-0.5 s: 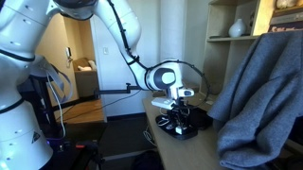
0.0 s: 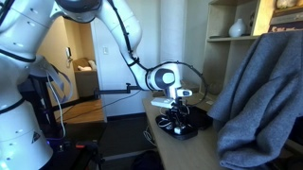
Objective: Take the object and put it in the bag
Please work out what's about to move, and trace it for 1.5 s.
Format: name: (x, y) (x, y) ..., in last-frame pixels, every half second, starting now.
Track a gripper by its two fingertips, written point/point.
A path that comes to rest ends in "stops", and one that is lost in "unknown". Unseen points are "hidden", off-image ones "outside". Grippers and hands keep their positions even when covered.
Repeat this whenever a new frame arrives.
gripper: (183, 133)/(176, 130) (188, 132)/(175, 128) (192, 128)/(179, 124) (192, 124)/(179, 121)

